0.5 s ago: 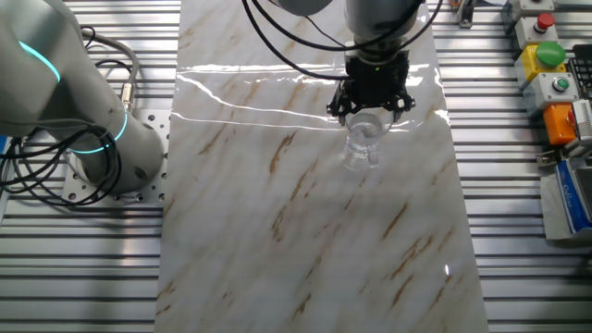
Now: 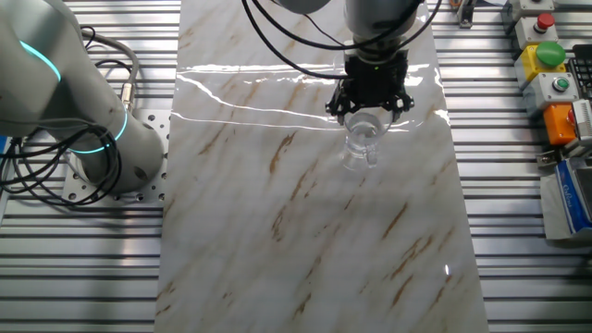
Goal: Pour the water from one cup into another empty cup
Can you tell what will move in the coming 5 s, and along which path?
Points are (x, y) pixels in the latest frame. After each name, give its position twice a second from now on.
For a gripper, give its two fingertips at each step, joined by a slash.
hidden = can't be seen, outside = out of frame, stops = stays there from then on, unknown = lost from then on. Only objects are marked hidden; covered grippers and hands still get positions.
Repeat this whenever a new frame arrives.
gripper: (344, 122)/(391, 119) (344, 121)/(392, 119) (344, 120)/(395, 117) (342, 112)/(394, 107) (337, 83)/(392, 81) (339, 57)/(390, 61) (345, 57)/(380, 65) (360, 65)/(363, 66) (381, 99)/(381, 99) (409, 138)/(409, 138) (412, 142)/(412, 142)

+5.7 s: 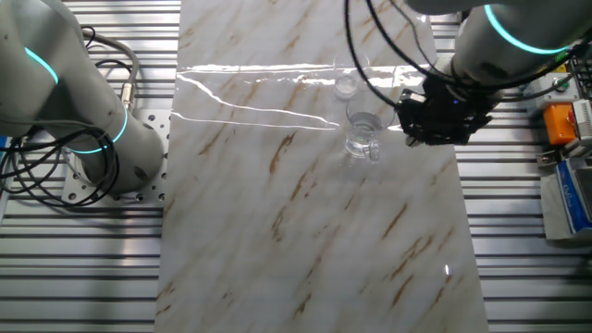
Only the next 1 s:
gripper: (411, 143)/(411, 143) (421, 183)/(421, 183) (435, 219)/(435, 219)

